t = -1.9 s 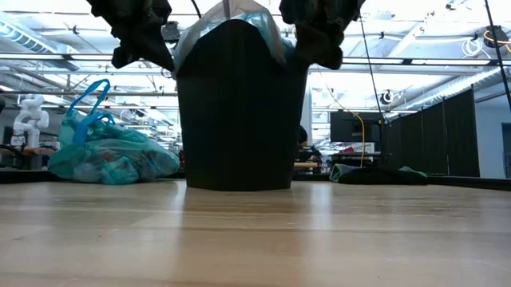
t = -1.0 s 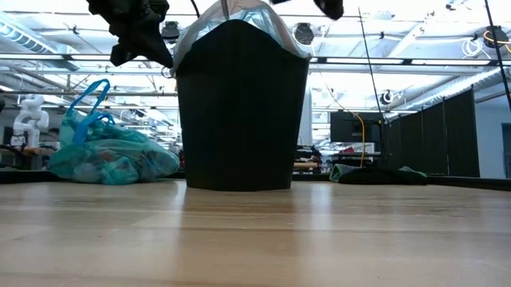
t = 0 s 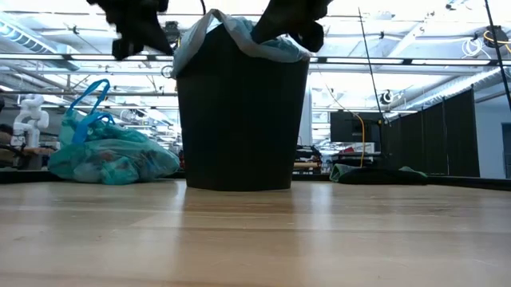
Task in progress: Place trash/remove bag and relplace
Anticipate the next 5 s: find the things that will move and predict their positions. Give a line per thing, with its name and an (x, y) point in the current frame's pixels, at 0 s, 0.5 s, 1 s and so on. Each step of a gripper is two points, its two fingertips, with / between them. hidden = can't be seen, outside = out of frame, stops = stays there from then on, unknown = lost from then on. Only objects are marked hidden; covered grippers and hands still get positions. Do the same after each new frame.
robot's left gripper: (172, 56)/(172, 56) (203, 3)/(203, 3) (220, 56)/(220, 56) (193, 58)/(193, 58) (183, 36)/(183, 36) (182, 53)/(182, 53) (180, 64)/(180, 64) (179, 68)/(179, 68) (180, 70)/(180, 70) (180, 72)/(180, 72) (184, 77)/(184, 77)
robot's right gripper: (252, 40)/(252, 40) (252, 41)/(252, 41) (254, 45)/(254, 45) (297, 14)/(297, 14) (276, 46)/(276, 46) (268, 63)/(269, 63) (262, 64)/(262, 64) (259, 78)/(259, 78) (261, 77)/(261, 77) (265, 80)/(265, 80) (261, 89)/(261, 89)

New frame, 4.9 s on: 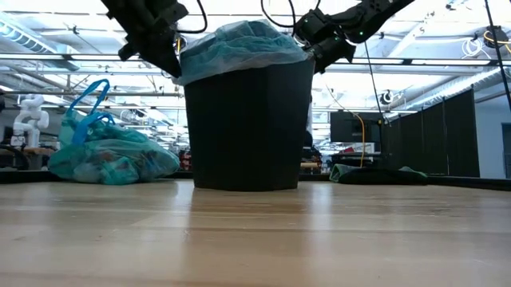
robot's left gripper: (182, 76)/(182, 76) (187, 90)/(187, 90) (187, 91)/(187, 91) (189, 89)/(189, 89) (190, 89)/(190, 89) (189, 89)/(189, 89) (189, 89)/(189, 89) (190, 88)/(190, 88) (189, 89)/(189, 89) (183, 94)/(183, 94) (185, 88)/(185, 88)
robot's right gripper: (262, 90)/(262, 90) (265, 103)/(265, 103) (291, 69)/(291, 69) (313, 31)/(314, 35) (303, 47)/(309, 56) (317, 53)/(317, 54) (317, 73)/(317, 73) (311, 77)/(311, 77) (310, 93)/(310, 93) (323, 66)/(326, 71) (316, 20)/(321, 35)

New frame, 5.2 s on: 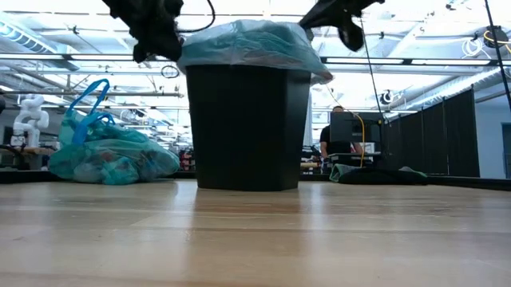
black trash bin: (248, 108) (248, 108) (250, 107) (257, 106) (270, 106) (281, 107) stops
translucent light blue bin liner: (252, 55) (252, 55) (254, 55) (262, 55) (271, 51) (277, 48) (282, 46) (283, 46) (284, 45) (284, 43) (282, 42)
robot's left gripper: (188, 64)/(188, 64) (170, 82)/(170, 82) (170, 70)/(170, 70) (183, 64)/(183, 64) (221, 86)/(221, 86) (211, 70)/(211, 70) (194, 51)/(194, 51) (215, 59)/(215, 59) (209, 10)/(209, 10) (251, 9)/(251, 9) (263, 36)/(263, 36)
robot's right gripper: (301, 26)/(302, 27) (257, 41)/(257, 41) (253, 87)/(253, 87) (245, 101)/(245, 101) (261, 122)/(261, 122) (273, 142)/(273, 142) (271, 139)/(271, 139) (268, 138)/(268, 138) (268, 91)/(268, 91) (279, 47)/(279, 47) (280, 60)/(280, 60)

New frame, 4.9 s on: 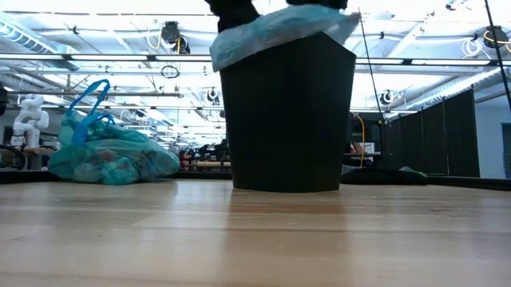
black trash bin: (287, 106) (276, 106) (265, 105) (253, 103) (248, 103) stops
translucent light blue bin liner: (284, 41) (275, 44) (264, 42) (253, 39) (247, 35) (245, 32) (244, 31) (245, 32) (245, 34) stops
robot's left gripper: (267, 24)/(267, 24) (247, 37)/(247, 37) (247, 36)/(247, 36) (255, 58)/(255, 58) (255, 63)/(255, 63) (255, 63)/(255, 63) (247, 79)/(247, 79) (253, 74)/(253, 74) (253, 74)/(253, 74) (252, 74)/(252, 74) (254, 47)/(254, 47)
robot's right gripper: (282, 46)/(282, 46) (272, 76)/(272, 76) (246, 87)/(246, 87) (250, 74)/(250, 74) (260, 44)/(260, 44) (265, 23)/(265, 23) (260, 6)/(260, 6) outside (274, 40)/(274, 40) (274, 75)/(274, 75) (271, 77)/(271, 77)

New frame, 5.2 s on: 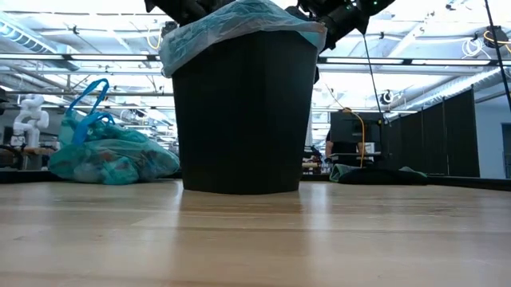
black trash bin: (243, 103) (243, 103) (231, 100) (219, 98) (217, 98) (217, 98) (219, 97) (222, 96) (220, 96) (223, 96) (227, 96)
translucent light blue bin liner: (243, 37) (243, 37) (227, 33) (212, 30) (209, 30) (209, 30) (211, 29) (214, 28) (212, 28) (220, 29) (228, 30)
robot's left gripper: (247, 59)/(247, 59) (238, 77)/(238, 77) (212, 99)/(212, 99) (196, 101)/(196, 101) (198, 68)/(198, 68) (215, 7)/(215, 7) (235, 51)/(235, 51) (243, 70)/(243, 70) (236, 77)/(236, 77) (241, 65)/(241, 65) (246, 63)/(246, 63)
robot's right gripper: (268, 73)/(268, 73) (268, 73)/(268, 73) (269, 74)/(269, 74) (269, 74)/(269, 74) (277, 70)/(277, 70) (292, 36)/(292, 36) (296, 10)/(297, 18) (288, 23)/(293, 40) (316, 4)/(320, 23) (293, 45)/(293, 45) (296, 71)/(296, 71)

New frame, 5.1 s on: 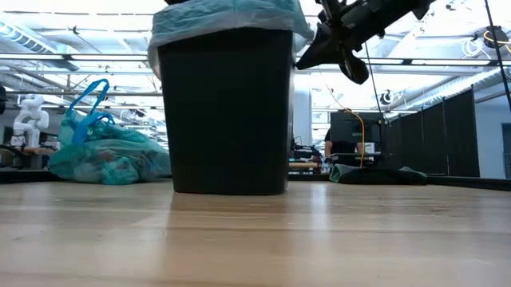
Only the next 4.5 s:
black trash bin: (228, 96) (227, 96) (227, 96) (227, 96) (224, 96) (221, 95) stops
translucent light blue bin liner: (229, 30) (230, 31) (230, 31) (230, 31) (227, 31) (222, 30) stops
robot's left gripper: (246, 62)/(246, 62) (243, 66)/(243, 66) (243, 66)/(243, 66) (243, 66)/(243, 66) (243, 66)/(243, 66) (242, 67)/(242, 67) (240, 43)/(240, 43) (203, 23)/(203, 23) (145, 28)/(145, 28) (132, 59)/(132, 59)
robot's right gripper: (297, 67)/(297, 67) (312, 52)/(315, 58) (307, 38)/(312, 52) (304, 47)/(305, 48) (303, 67)/(303, 67) (290, 83)/(290, 83) (287, 83)/(287, 83) (293, 79)/(293, 79) (317, 59)/(323, 72) (305, 26)/(305, 26)

